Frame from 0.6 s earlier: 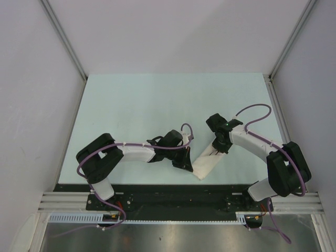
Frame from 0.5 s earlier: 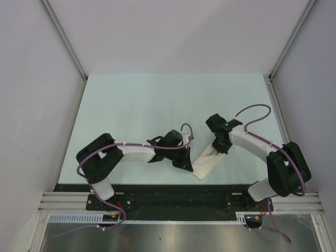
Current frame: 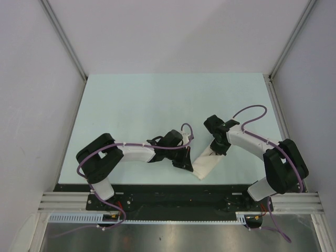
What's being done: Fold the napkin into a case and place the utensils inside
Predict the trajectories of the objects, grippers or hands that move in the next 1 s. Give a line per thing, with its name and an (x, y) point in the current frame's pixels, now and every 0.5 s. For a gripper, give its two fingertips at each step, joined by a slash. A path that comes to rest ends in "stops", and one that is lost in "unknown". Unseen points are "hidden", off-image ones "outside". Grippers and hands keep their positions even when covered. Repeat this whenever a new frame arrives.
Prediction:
robot's left gripper: (193, 171)/(193, 171) (193, 171)/(193, 171) (187, 155)/(192, 158)
robot's right gripper: (218, 153)/(218, 153) (215, 151)/(220, 155) (212, 129)/(226, 134)

